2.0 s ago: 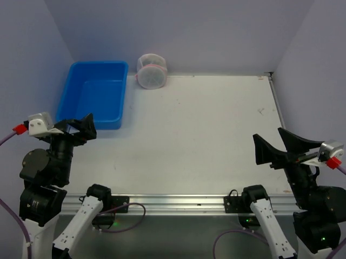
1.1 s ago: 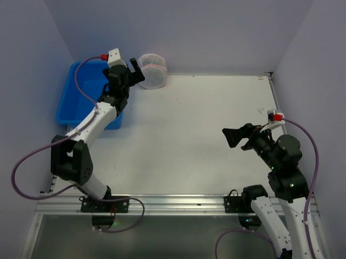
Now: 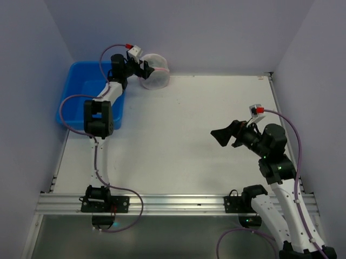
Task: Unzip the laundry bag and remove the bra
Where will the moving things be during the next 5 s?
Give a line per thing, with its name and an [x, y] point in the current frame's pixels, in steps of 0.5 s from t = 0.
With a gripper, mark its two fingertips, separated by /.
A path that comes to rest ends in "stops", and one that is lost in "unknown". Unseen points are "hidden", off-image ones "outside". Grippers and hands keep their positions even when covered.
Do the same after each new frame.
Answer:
white mesh laundry bag with pink zipper: [154, 72] [159, 72] [162, 77] [164, 80] [171, 94] [183, 129] [183, 129] [184, 128] [161, 121] [164, 135] [170, 136]
pink bra: hidden hidden [162, 66] [164, 71] [170, 87] [185, 122] [185, 122] [186, 119] [167, 109] [171, 126] hidden
robot's left gripper: [143, 62]/[154, 70] [154, 76]/[163, 84] [156, 80]/[164, 85] [160, 85]/[160, 85] [167, 104]/[167, 104] [160, 125]/[173, 126] [137, 139]/[150, 135] [135, 147]/[148, 143] [136, 146]/[149, 143] [135, 133]/[147, 130] [141, 135]/[153, 132]
robot's right gripper: [212, 131]/[225, 129] [212, 132]/[225, 129] [212, 133]/[225, 130] [212, 133]/[225, 130] [214, 134]/[226, 131] [210, 135]/[223, 134] [177, 133]/[195, 126] [174, 130]/[183, 124] [174, 115]/[174, 115] [180, 133]/[180, 133] [186, 140]/[186, 141]

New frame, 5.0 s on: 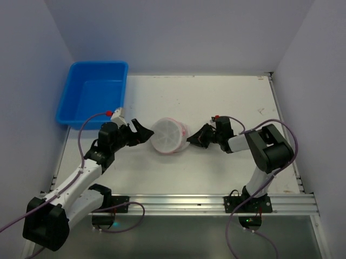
white mesh laundry bag with pink zipper: [170, 136] [171, 139] [174, 135] [173, 134] [173, 134] [176, 138] [174, 136] [175, 132] stops
robot's left gripper: [141, 135]/[153, 132] [152, 138]/[162, 136] [157, 121]/[168, 120] [148, 127]/[162, 125] [150, 145]/[163, 141] [156, 152]/[167, 147] [164, 150]/[172, 146] [169, 140]/[169, 140] [171, 135]/[171, 135] stops
robot's right gripper: [186, 140]/[186, 140] [189, 132]/[196, 140] [192, 122]/[204, 125] [180, 125]/[192, 126] [178, 127]/[185, 127] [188, 141]/[188, 141] [183, 138]/[183, 138] [186, 139]/[188, 140] [175, 140]/[180, 139] [174, 146]/[179, 144] [176, 147]/[179, 145]

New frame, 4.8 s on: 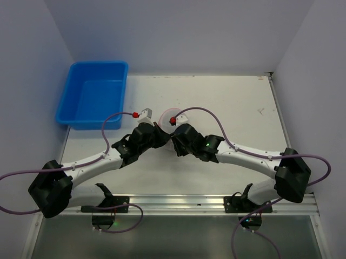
robot's left gripper: [170, 136]/[170, 136] [170, 136]/[170, 136] [166, 139]/[166, 139] [164, 138]/[164, 138] [166, 138]/[166, 138] [166, 139]/[166, 139] [166, 139]/[166, 139] [165, 140]/[165, 140] [165, 140]/[165, 140] [160, 142]/[160, 142] [160, 121]/[171, 120]
robot's right gripper: [175, 148]/[180, 146] [178, 145]/[178, 145] [193, 143]/[193, 143] [188, 144]/[192, 143] [179, 150]/[186, 147] [179, 149]/[184, 146] [179, 150]/[183, 147] [180, 151]/[184, 148] [181, 149]/[181, 149] [191, 137]/[191, 137] [181, 144]/[181, 144]

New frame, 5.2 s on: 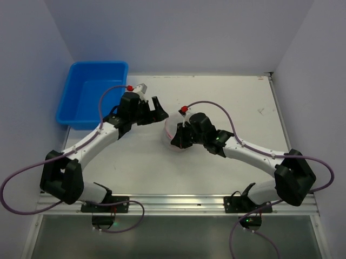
white mesh laundry bag with pink zipper: [178, 132] [178, 131] [177, 130] [175, 130] [177, 131] [177, 131] [175, 132] [176, 130] [169, 131] [165, 133] [165, 134]
robot's left gripper: [152, 119]/[167, 116] [162, 133]/[173, 128] [167, 130]/[167, 130] [162, 128]/[163, 128] [153, 114]/[168, 110] [163, 129]/[168, 128] [160, 131]/[160, 131] [158, 116]/[172, 113] [144, 129]/[158, 124] [149, 134]/[155, 131] [152, 134]/[152, 134]
robot's right gripper: [172, 142]/[172, 142] [170, 143]/[170, 143] [177, 145]/[177, 145] [189, 144]/[189, 144] [168, 139]/[168, 139] [166, 143]/[166, 143] [190, 145]/[190, 145] [177, 145]/[177, 145] [160, 140]/[160, 140] [154, 144]/[154, 144] [180, 145]/[180, 145]

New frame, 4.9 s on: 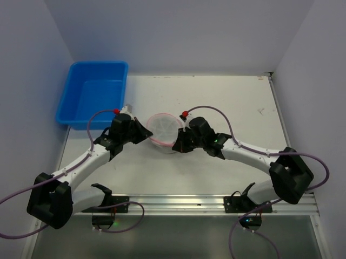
white mesh laundry bag with pink zipper: [165, 133] [165, 138] [164, 136] [167, 138] [168, 139] [171, 140] [180, 147] [179, 146] [179, 146] [177, 146] [175, 146]
robot's left gripper: [151, 133]/[151, 133] [145, 145]/[157, 140] [135, 132]/[148, 127] [135, 133]/[146, 130] [145, 131]/[155, 129] [155, 134]/[155, 134] [154, 134]/[154, 134] [143, 130]/[154, 128] [171, 127]/[183, 128] [161, 133]/[178, 137] [154, 134]/[169, 138]
robot's right gripper: [174, 147]/[174, 147] [185, 143]/[190, 142] [169, 133]/[181, 129] [179, 144]/[185, 144] [181, 144]/[186, 143] [189, 136]/[198, 135] [173, 131]/[183, 129] [185, 148]/[195, 150] [185, 147]/[195, 149] stops

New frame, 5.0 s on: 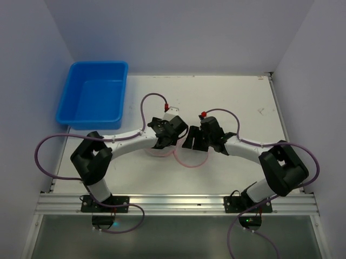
black bra: [163, 137] [162, 137] [162, 131] [146, 98] [104, 80] [96, 90] [98, 93] stops
robot's left gripper: [153, 134]/[169, 138] [156, 136]/[157, 136] [154, 123]/[154, 123] [145, 97]/[145, 97] [88, 73]/[89, 73] [82, 81]/[99, 79] [131, 84]/[152, 86] [162, 134]/[176, 139] [151, 129]/[167, 133] [157, 137]/[165, 139] [161, 131]/[161, 131]

